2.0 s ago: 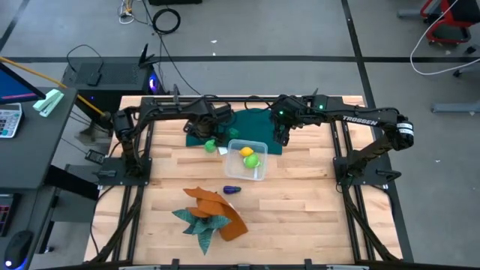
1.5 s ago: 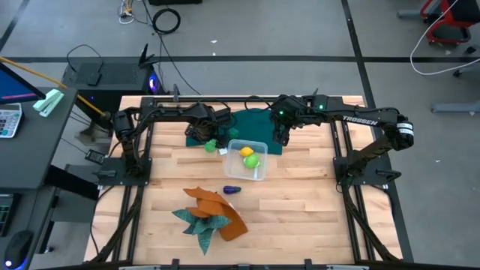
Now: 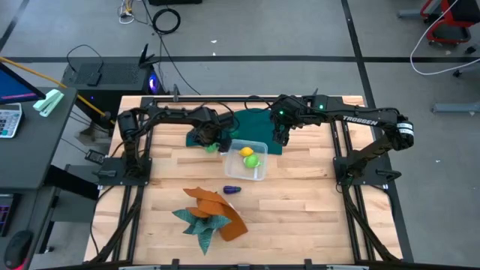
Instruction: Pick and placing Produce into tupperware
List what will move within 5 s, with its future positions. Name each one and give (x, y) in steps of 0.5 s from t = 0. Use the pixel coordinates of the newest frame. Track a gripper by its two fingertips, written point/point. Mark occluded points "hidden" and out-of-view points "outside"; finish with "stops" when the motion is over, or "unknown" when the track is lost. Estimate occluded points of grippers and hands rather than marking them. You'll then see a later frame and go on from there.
bright green toy pepper: (210, 146) (211, 147) (212, 147) (214, 147) (218, 149) (223, 150) (230, 151) (238, 153) (239, 155) (239, 159) (237, 159)
robot's left gripper: (205, 146)/(221, 152) (207, 146)/(220, 152) (209, 147)/(218, 151) (210, 145)/(219, 149) (212, 136)/(221, 141) (221, 142)/(230, 148) (234, 152)/(243, 159) (242, 152)/(250, 158) (243, 159)/(250, 165) (241, 160)/(246, 168) (239, 155)/(243, 164)
robot's right gripper: (273, 131)/(280, 116) (273, 131)/(279, 115) (273, 131)/(279, 115) (273, 131)/(279, 115) (273, 131)/(280, 116) (290, 117)/(298, 103) (303, 105)/(314, 92) stops

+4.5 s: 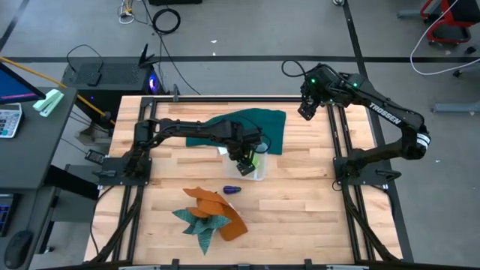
robot's left gripper: (241, 160)/(246, 168) (239, 155)/(243, 164) (237, 153)/(241, 162) (237, 153)/(240, 163) (237, 154)/(241, 165) (238, 148)/(243, 162) (232, 119)/(242, 130) (226, 110)/(239, 118) (225, 123)/(237, 134) (228, 126)/(241, 136) (229, 124)/(242, 134)

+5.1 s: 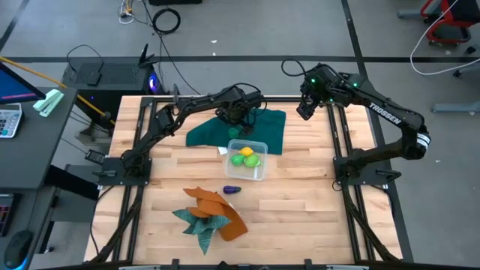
dark green toy broccoli: (233, 133) (233, 133) (234, 134) (234, 134) (234, 134) (235, 134) (235, 131) (234, 135) (236, 146) (239, 156) (243, 165)
robot's left gripper: (229, 125)/(242, 134) (228, 128)/(241, 137) (227, 130)/(240, 140) (230, 130)/(242, 139) (232, 131)/(241, 138) (232, 131)/(240, 137) (234, 125)/(242, 132) (231, 129)/(238, 138) (233, 138)/(239, 147) (238, 151)/(243, 161) (250, 162)/(253, 172)

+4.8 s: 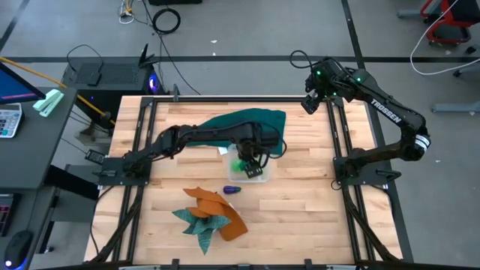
dark green toy broccoli: (243, 164) (243, 167) (243, 167) (240, 172) stops
robot's left gripper: (246, 158)/(250, 169) (247, 162)/(250, 172) (246, 160)/(250, 170) (247, 160)/(251, 171) (245, 154)/(250, 168) (233, 138)/(239, 151) (218, 121)/(227, 132) (213, 144)/(224, 154) (213, 161)/(224, 171) (214, 153)/(224, 163) (201, 156)/(209, 166)
robot's right gripper: (306, 101)/(318, 90) (305, 102)/(317, 91) (305, 102)/(317, 91) (305, 102)/(317, 91) (305, 102)/(317, 91) (306, 103)/(317, 92) (303, 110)/(313, 99) (296, 117)/(303, 103) (296, 118)/(302, 104) (297, 119)/(304, 105) (296, 125)/(303, 112)

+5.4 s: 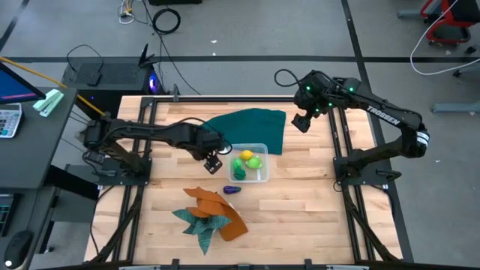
robot's left gripper: (205, 154)/(214, 164) (215, 161)/(221, 171) (213, 166)/(221, 174) (215, 169)/(219, 179) (218, 173)/(221, 183) (222, 183)/(225, 193) (226, 183)/(229, 193) (227, 183)/(231, 193) (227, 182)/(233, 195) (228, 187)/(233, 201) (227, 187)/(232, 199)

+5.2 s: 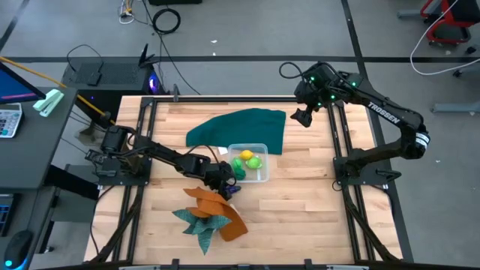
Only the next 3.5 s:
purple toy eggplant: (232, 190) (232, 190) (234, 190) (238, 194) (242, 194) (245, 190) (247, 178) (252, 164)
robot's left gripper: (227, 188)/(231, 198) (227, 190)/(230, 196) (228, 191)/(230, 196) (232, 197)/(234, 202) (231, 198)/(232, 203) (238, 190)/(239, 195) (242, 176)/(243, 182) (248, 159)/(249, 165)

